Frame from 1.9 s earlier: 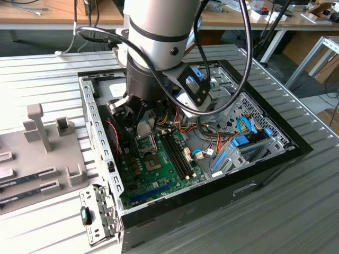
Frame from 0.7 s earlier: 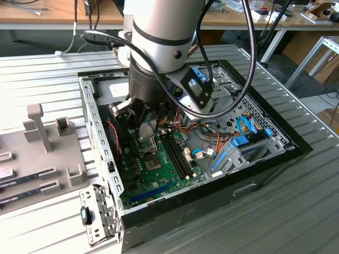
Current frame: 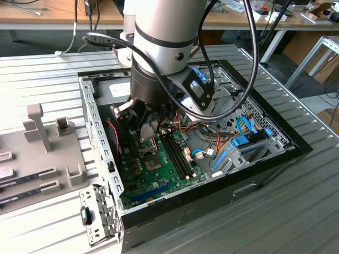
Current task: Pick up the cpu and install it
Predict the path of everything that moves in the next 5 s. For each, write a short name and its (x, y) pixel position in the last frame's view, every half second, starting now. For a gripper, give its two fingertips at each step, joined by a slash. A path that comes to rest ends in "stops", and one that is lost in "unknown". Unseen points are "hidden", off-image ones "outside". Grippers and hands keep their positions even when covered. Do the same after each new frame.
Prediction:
square silver CPU: (148, 132) (149, 133) (151, 133) (154, 134) (156, 134) (158, 135) (159, 135) (161, 136) (163, 136) (165, 137) (168, 138)
gripper: (153, 130)/(137, 136) (155, 131)/(138, 137) (156, 132)/(140, 138) (159, 133)/(143, 139) (161, 133)/(146, 139) (164, 133)/(148, 139) (165, 134)/(150, 140) (167, 134)/(152, 140) (169, 134)/(154, 140) (171, 135)/(156, 141) (173, 135)/(158, 141)

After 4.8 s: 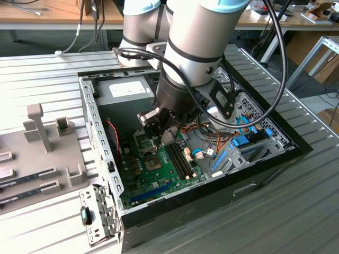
square silver CPU: (167, 138) (169, 139) (170, 139) (171, 140) (173, 140) (174, 141) (176, 142) (177, 142) (178, 142) (180, 143) (181, 143)
gripper: (172, 135)/(157, 141) (173, 136)/(158, 142) (175, 136)/(160, 142) (176, 137)/(161, 143) (177, 137)/(163, 143) (179, 138)/(164, 144) (180, 138)/(166, 144) (182, 139)/(167, 145) (183, 139)/(169, 145) (184, 139)/(170, 146) (185, 140)/(171, 146)

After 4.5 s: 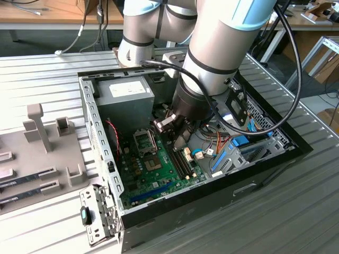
square silver CPU: (180, 143) (181, 143) (183, 144) (185, 145) (186, 145) (187, 145) (186, 145) stops
gripper: (184, 139)/(170, 146) (185, 140)/(171, 146) (186, 140)/(173, 146) (189, 141)/(176, 147) (190, 142)/(177, 148) (191, 142)/(178, 148) (191, 142)/(177, 148) (189, 140)/(176, 146) stops

